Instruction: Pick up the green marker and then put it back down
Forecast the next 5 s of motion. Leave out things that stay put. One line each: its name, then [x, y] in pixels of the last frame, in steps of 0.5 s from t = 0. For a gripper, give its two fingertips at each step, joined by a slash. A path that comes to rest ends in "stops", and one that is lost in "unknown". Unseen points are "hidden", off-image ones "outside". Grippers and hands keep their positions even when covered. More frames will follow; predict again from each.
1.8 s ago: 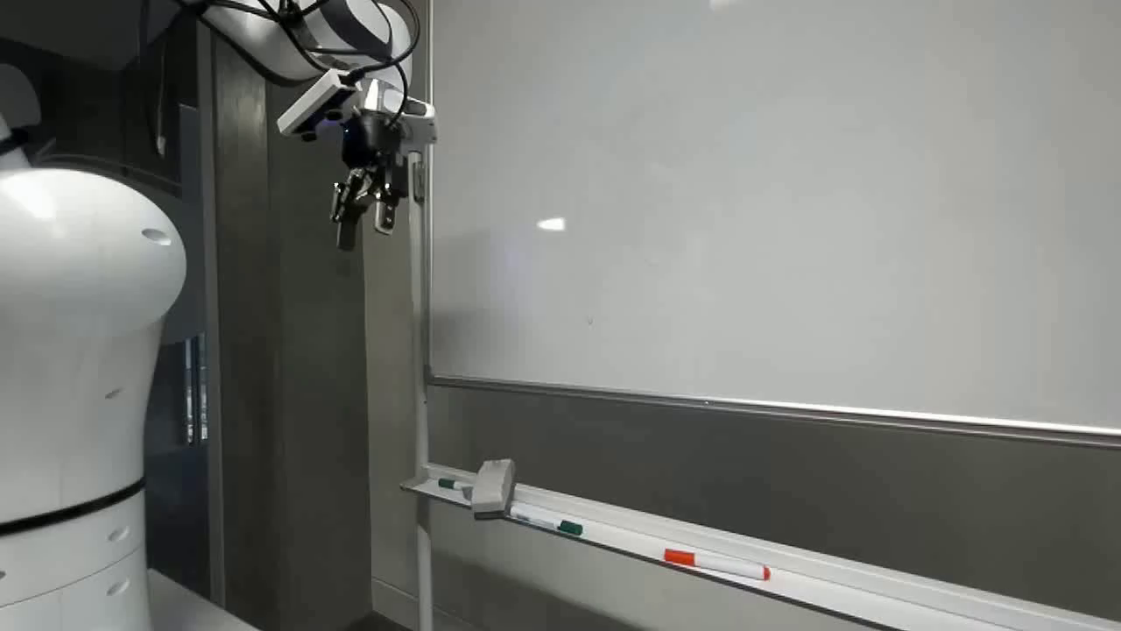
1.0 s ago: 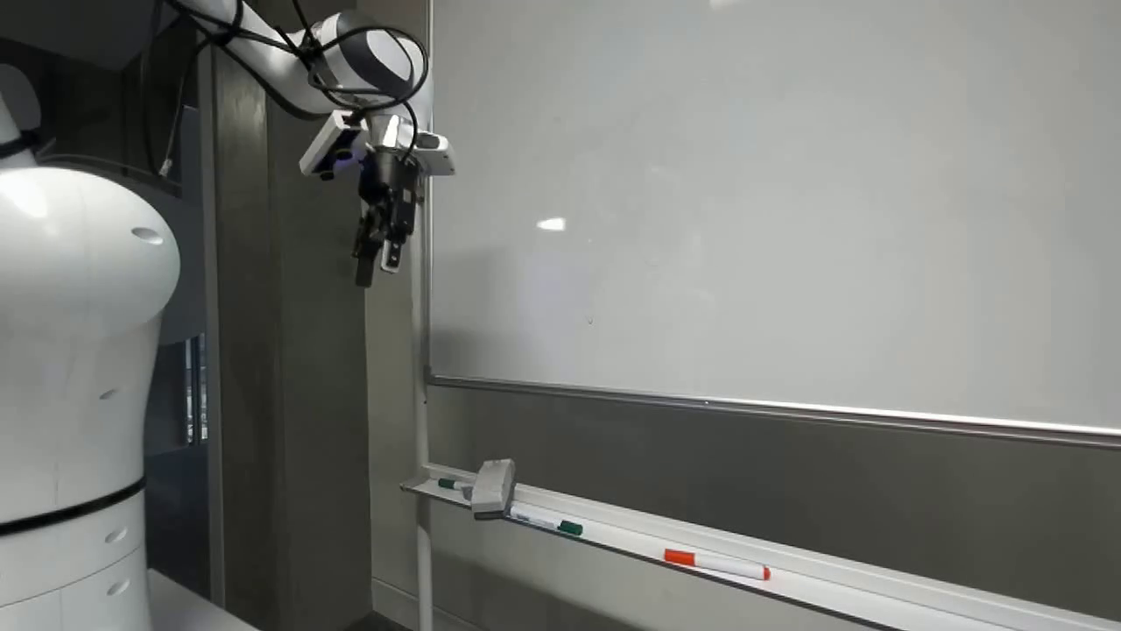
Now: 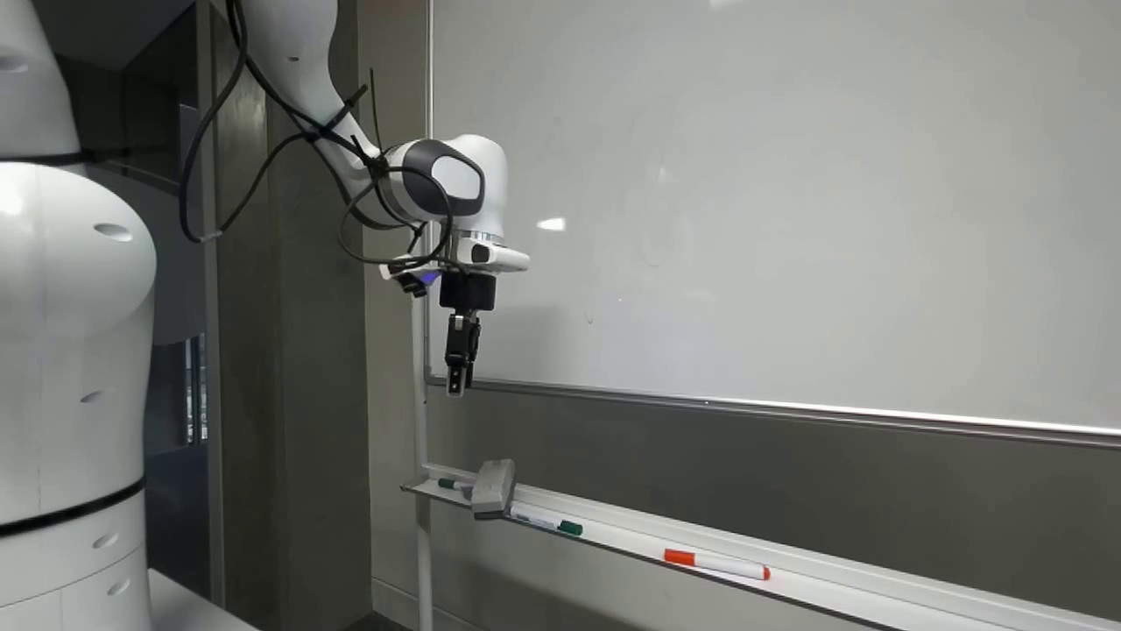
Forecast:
black two-finger gripper: [455, 394]/[464, 386] [456, 399]/[465, 389] [468, 464]/[480, 445] [494, 508]/[510, 478] [494, 508]/[510, 478] [501, 525]/[515, 494] [515, 535]/[528, 502] [534, 535]/[544, 499] [535, 530]/[543, 501] [535, 526]/[543, 500] [536, 525]/[547, 492]

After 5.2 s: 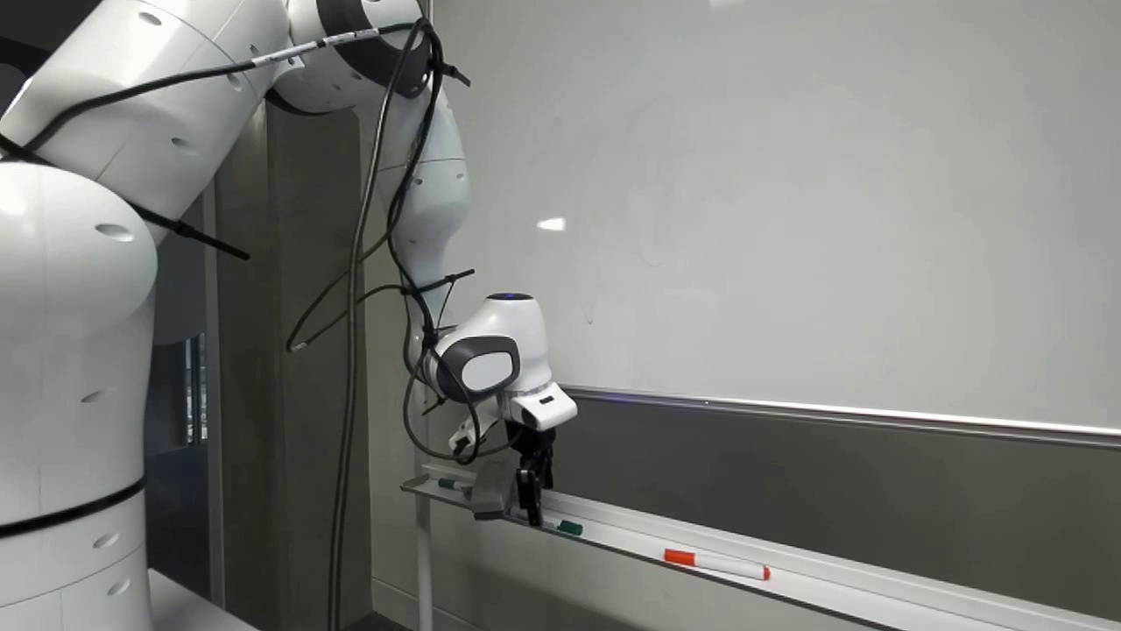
black two-finger gripper: [536, 524]/[548, 489] [536, 522]/[548, 487] [536, 522]/[548, 487] [536, 522]/[548, 487] [534, 522]/[546, 487] [543, 522]/[556, 486] [552, 530]/[564, 493] [559, 540]/[570, 507] [561, 541]/[571, 505] stops

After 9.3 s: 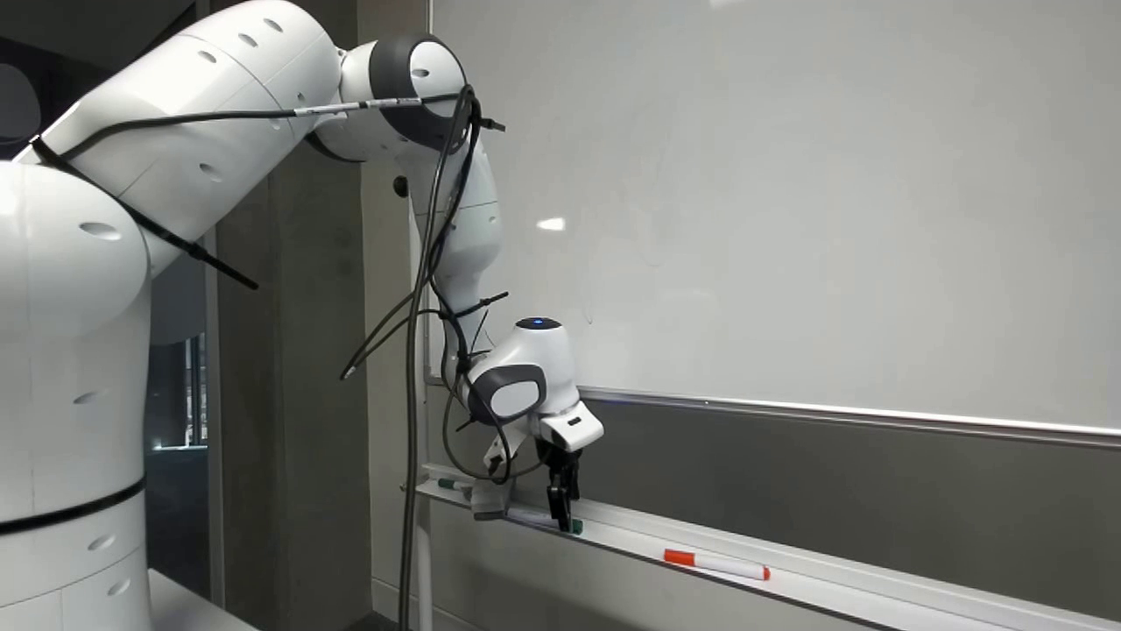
white marker with green cap: [546, 519] [546, 519] [546, 519] [546, 519] [546, 517] [549, 518] [552, 518] [556, 518] [574, 510] [581, 500] [564, 468]
black two-finger gripper: [564, 529]/[575, 500] [564, 529]/[574, 503] [564, 529]/[573, 507] [564, 529]/[573, 511] [566, 529]/[573, 514] [570, 529]/[576, 515] [574, 528]/[580, 517] [579, 527]/[584, 518] [597, 519]/[603, 510] [604, 510]/[610, 501] [586, 477]/[594, 470]

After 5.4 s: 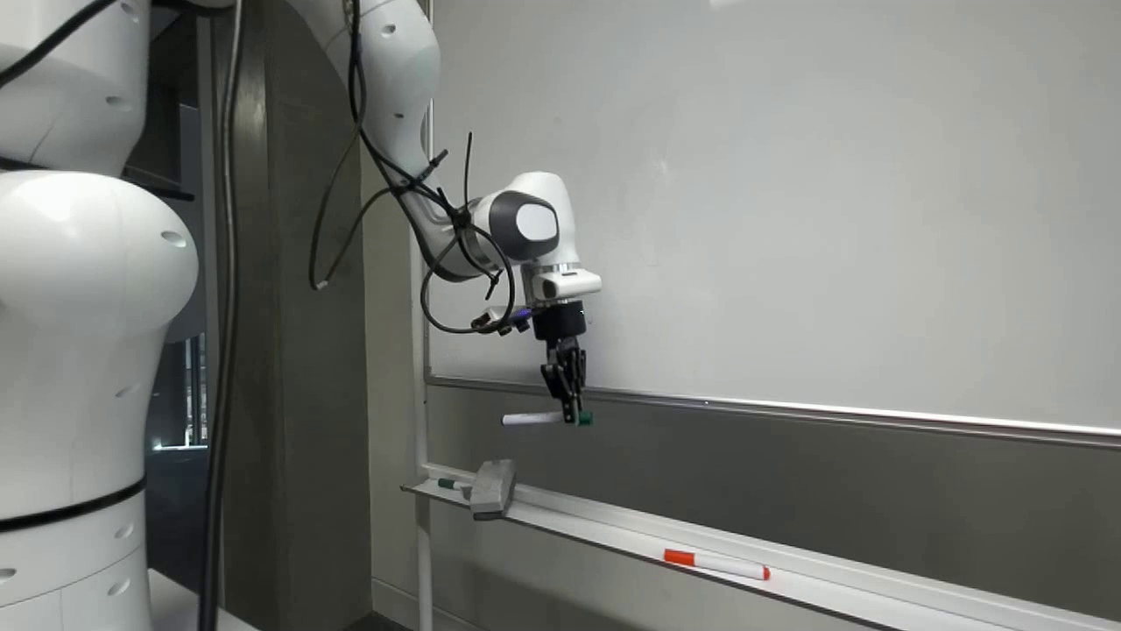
white marker with green cap: [546, 419] [519, 348] [503, 337] [498, 336] [497, 337] [497, 337] [497, 337] [517, 369] [543, 413] [571, 451] [595, 469]
black two-finger gripper: [569, 422]/[578, 419] [540, 349]/[548, 343] [524, 338]/[533, 333] [519, 338]/[528, 333] [518, 338]/[527, 333] [518, 338]/[527, 333] [518, 338]/[527, 333] [537, 373]/[546, 368] [561, 420]/[573, 415] [589, 462]/[602, 456] [614, 480]/[625, 473]

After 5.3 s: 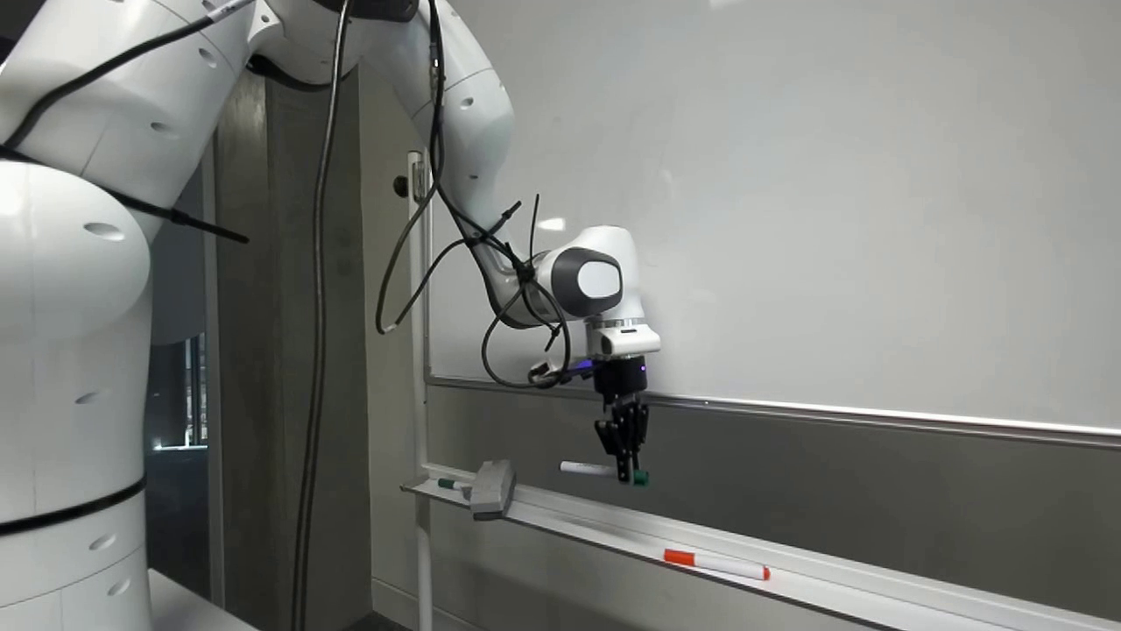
white marker with green cap: [604, 471] [608, 473] [613, 477] [624, 486] [636, 496] [646, 504] [654, 510] [657, 512] [653, 512] stops
black two-finger gripper: [624, 482]/[634, 475] [627, 484]/[638, 477] [632, 488]/[642, 481] [644, 500]/[654, 492] [656, 511]/[666, 502] [666, 519]/[676, 510] [673, 524]/[684, 515] [677, 526]/[687, 517] [673, 525]/[683, 516] stops

